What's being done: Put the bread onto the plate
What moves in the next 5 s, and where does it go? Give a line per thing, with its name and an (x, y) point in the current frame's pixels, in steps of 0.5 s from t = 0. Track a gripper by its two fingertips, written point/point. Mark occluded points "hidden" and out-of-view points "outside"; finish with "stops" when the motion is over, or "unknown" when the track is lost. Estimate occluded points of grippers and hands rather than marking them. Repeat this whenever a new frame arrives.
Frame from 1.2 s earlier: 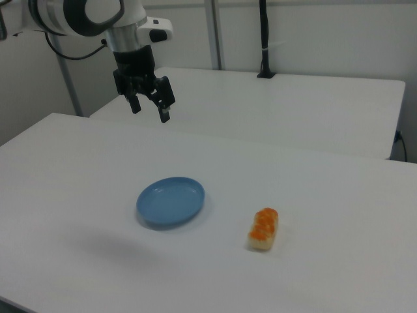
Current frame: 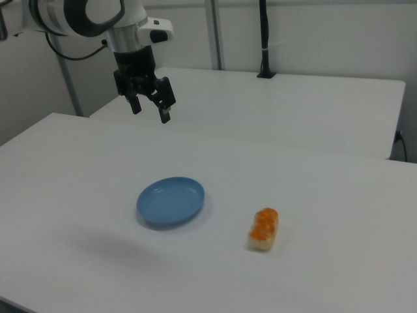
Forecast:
orange-topped bread: (263, 229) (263, 229) (263, 229) (263, 229) (263, 229) (263, 229) (263, 229) (263, 229) (247, 213) (216, 184) (186, 158)
gripper: (166, 121)/(140, 113) (167, 121)/(141, 113) (167, 121)/(141, 113) (167, 121)/(141, 113) (182, 124)/(154, 118) (239, 144)/(204, 140) (281, 206)/(248, 200) (284, 231)/(253, 221) (272, 237)/(245, 225) (255, 215)/(238, 208) (191, 167)/(176, 159)

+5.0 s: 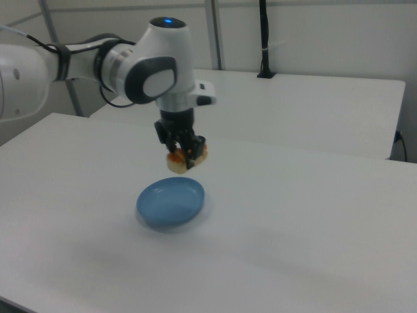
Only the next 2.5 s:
orange-topped bread: (186, 157) (177, 174) (173, 188) (176, 196) stops
gripper: (194, 168)/(179, 161) (166, 179)/(153, 173) (180, 200)/(168, 194) (186, 200)/(166, 191) (179, 155)/(160, 146) (168, 128)/(148, 117)

